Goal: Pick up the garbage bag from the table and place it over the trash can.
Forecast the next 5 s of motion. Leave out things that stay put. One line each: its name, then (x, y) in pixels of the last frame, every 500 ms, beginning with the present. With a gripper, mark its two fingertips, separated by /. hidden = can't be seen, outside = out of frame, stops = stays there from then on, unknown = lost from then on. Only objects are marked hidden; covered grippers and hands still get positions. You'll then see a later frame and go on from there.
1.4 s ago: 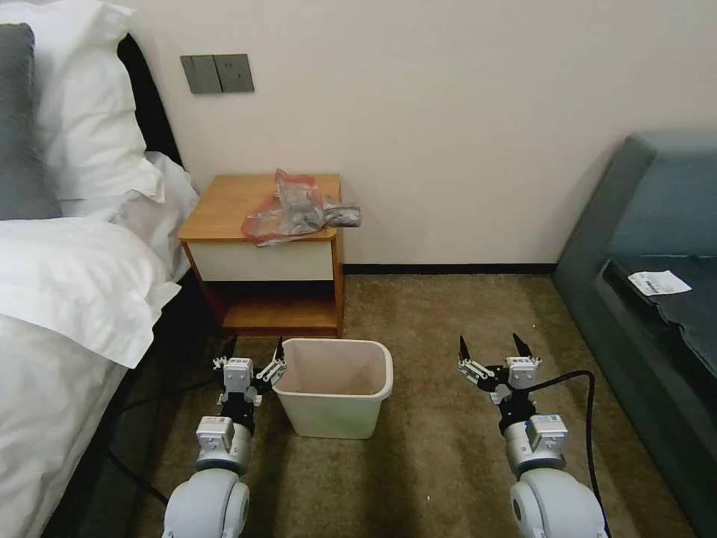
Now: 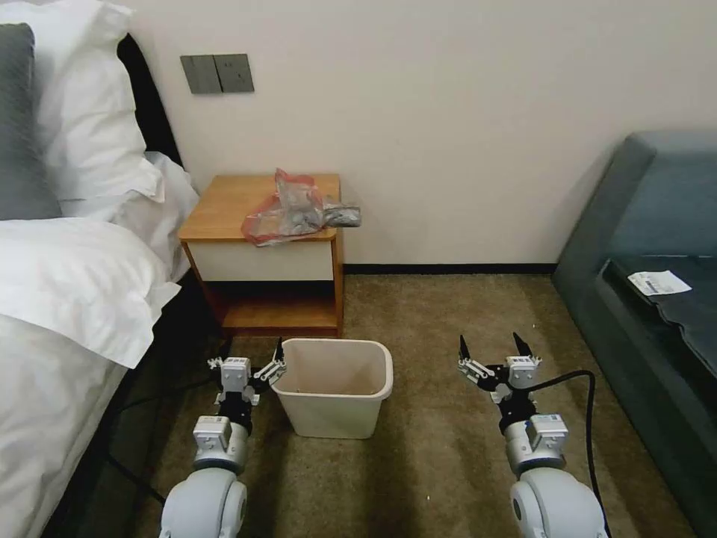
robot's left gripper: (233, 337)/(280, 339) (100, 287)/(163, 280) (167, 285)/(218, 285) (178, 287)/(231, 289) (174, 283)/(227, 282) (181, 282)/(232, 281) (185, 288)/(236, 286) (190, 291)/(240, 289) (189, 293)/(239, 291) stops
robot's right gripper: (515, 337)/(463, 338) (523, 291)/(467, 297) (497, 269)/(441, 282) (436, 246)/(392, 277) (401, 213)/(373, 252) (359, 197)/(353, 238) (356, 196)/(352, 236) (345, 194)/(343, 233) (345, 203)/(344, 223) (343, 214)/(343, 215) (340, 209)/(340, 209)

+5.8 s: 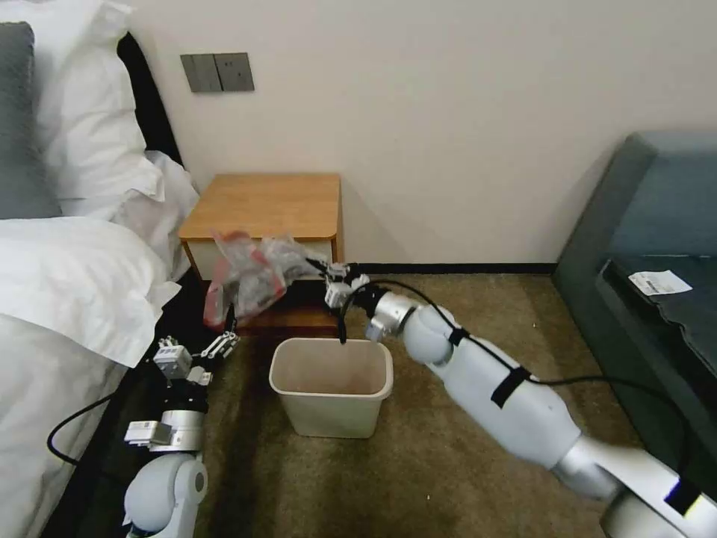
translucent garbage bag with red drawstring: (255, 276) (269, 318) (283, 360) (286, 369) (290, 378) (295, 377) stops
robot's left gripper: (182, 309)/(231, 304) (185, 310)/(233, 304) (194, 311)/(241, 305) (198, 311)/(245, 305) (197, 311)/(244, 306) (173, 302)/(223, 295) (139, 300)/(191, 285) (128, 317)/(187, 303) (156, 343)/(212, 333) (161, 349)/(217, 339) (168, 362)/(223, 355)
robot's right gripper: (309, 259)/(309, 260) (319, 306)/(319, 306) (326, 336)/(326, 336) (337, 348)/(337, 348) (338, 359)/(338, 359) (349, 360)/(348, 361) (353, 353)/(352, 360) (363, 341)/(358, 373) (369, 332)/(361, 378) (380, 315)/(371, 362) (387, 308)/(379, 355)

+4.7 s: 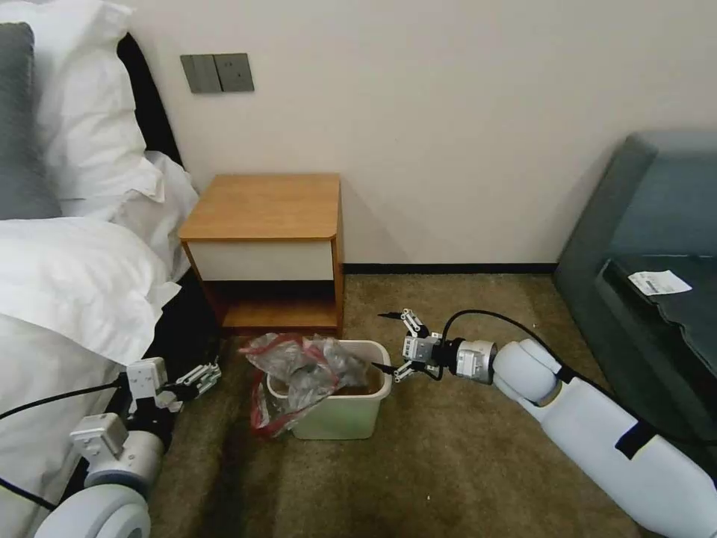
cream plastic trash can: (329, 388) (329, 388) (329, 388) (329, 388) (329, 388) (329, 388) (329, 388) (329, 388) (327, 391) (330, 400) (319, 377)
robot's left gripper: (162, 353)/(217, 344) (179, 373)/(232, 364) (210, 381)/(258, 373) (225, 387)/(271, 377) (229, 388)/(272, 378) (232, 385)/(273, 376) (240, 386)/(280, 377) (246, 386)/(282, 377) (265, 386)/(279, 382) (275, 387)/(276, 387) (263, 367)/(264, 367)
robot's right gripper: (381, 315)/(375, 362) (390, 292)/(378, 338) (392, 261)/(369, 307) (393, 257)/(365, 303) (393, 259)/(364, 304) (396, 264)/(368, 309) (397, 264)/(369, 310) (396, 267)/(367, 312) (397, 265)/(367, 312) (394, 266)/(364, 312) (387, 256)/(354, 301)

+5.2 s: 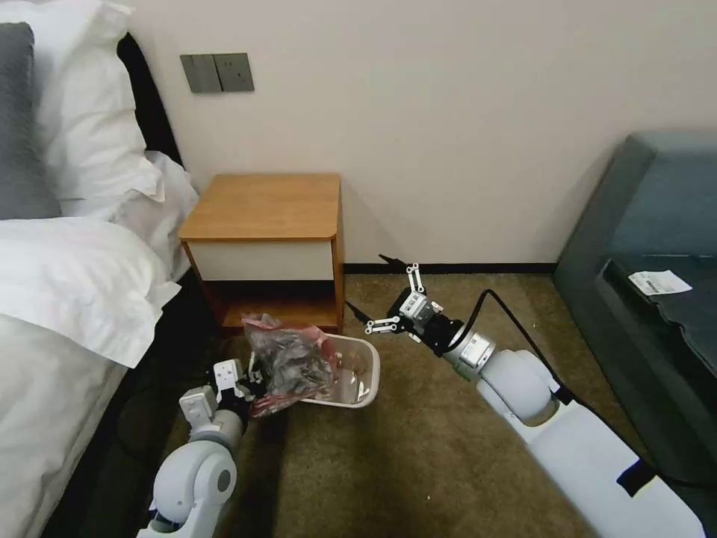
translucent garbage bag with red drawstring: (289, 364) (278, 349) (276, 346) (274, 348) (272, 348) (272, 345) (278, 338) (283, 332) (289, 327) (295, 324) (296, 323)
cream plastic trash can: (315, 368) (305, 349) (303, 346) (302, 350) (301, 350) (298, 349) (288, 352) (274, 338) (279, 324) (291, 322) (294, 328)
robot's left gripper: (258, 361)/(260, 361) (245, 343)/(247, 343) (243, 341)/(245, 341) (241, 344)/(242, 343) (242, 343)/(243, 343) (240, 343)/(241, 343) (227, 348)/(229, 347) (206, 337)/(208, 336) (208, 326)/(209, 325) (234, 334)/(235, 333) (235, 326)/(236, 325)
robot's right gripper: (383, 257)/(349, 302) (336, 274)/(304, 316) (311, 290)/(288, 331) (286, 309)/(274, 332) (283, 324)/(283, 324) (287, 312)/(287, 312) (311, 297)/(311, 297) (349, 301)/(349, 301) (351, 312)/(351, 312) (352, 298)/(352, 298) (348, 302)/(348, 303)

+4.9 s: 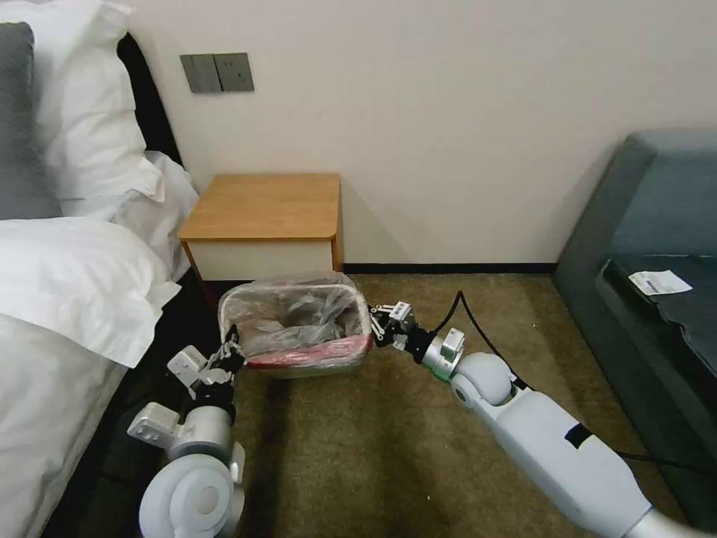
translucent garbage bag with red drawstring: (296, 324) (295, 321) (289, 324) (287, 313) (299, 313) (304, 312) (309, 310) (314, 309) (307, 313) (300, 318) (294, 322)
cream plastic trash can: (295, 328) (291, 325) (280, 323) (281, 308) (296, 308) (301, 311) (305, 313) (310, 316) (304, 318) (298, 320) (291, 322)
robot's left gripper: (234, 327)/(235, 326) (231, 332)/(232, 331) (216, 332)/(217, 331) (216, 318)/(217, 317) (235, 319)/(236, 318) (239, 309)/(240, 308) (239, 303)/(240, 302) (237, 301)/(238, 299) (236, 299)/(237, 297) (222, 305)/(223, 304) (229, 311)/(230, 310)
robot's right gripper: (348, 302)/(348, 302) (348, 290)/(347, 290) (356, 287)/(356, 287) (356, 300)/(356, 301) (361, 300)/(361, 300) (367, 305)/(366, 305) (364, 312)/(364, 312) (363, 322)/(363, 322) (364, 323)/(364, 323) (388, 305)/(375, 319) (419, 273)/(384, 302)

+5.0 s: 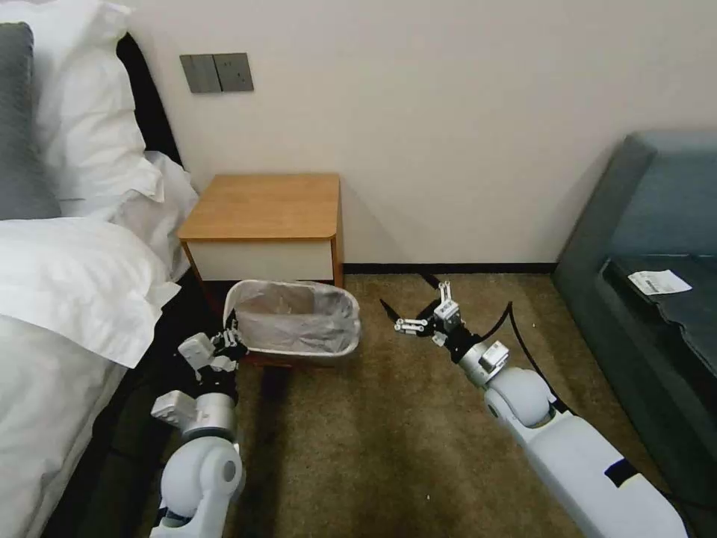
translucent garbage bag with red drawstring: (294, 322) (296, 321) (300, 322) (306, 323) (315, 325) (327, 330) (322, 334) (318, 337) (317, 337) (325, 343) (332, 358)
cream plastic trash can: (291, 322) (296, 320) (300, 321) (305, 322) (312, 324) (324, 328) (321, 333) (317, 337) (317, 336) (323, 345) (329, 365)
robot's left gripper: (229, 311)/(230, 310) (239, 300)/(241, 300) (248, 300)/(250, 300) (257, 301)/(259, 301) (263, 297)/(265, 297) (281, 302)/(283, 302) (289, 309)/(291, 309) (278, 312)/(280, 312) (259, 315)/(261, 315) (264, 322)/(266, 321) (274, 351)/(275, 350)
robot's right gripper: (419, 273)/(384, 302) (358, 266)/(338, 291) (310, 316)/(309, 317) (300, 319)/(300, 319) (298, 320)/(298, 320) (298, 321)/(297, 321) (296, 328)/(296, 329) (295, 324)/(295, 325) (323, 302)/(323, 302) (394, 264)/(394, 265) (397, 255)/(379, 266)

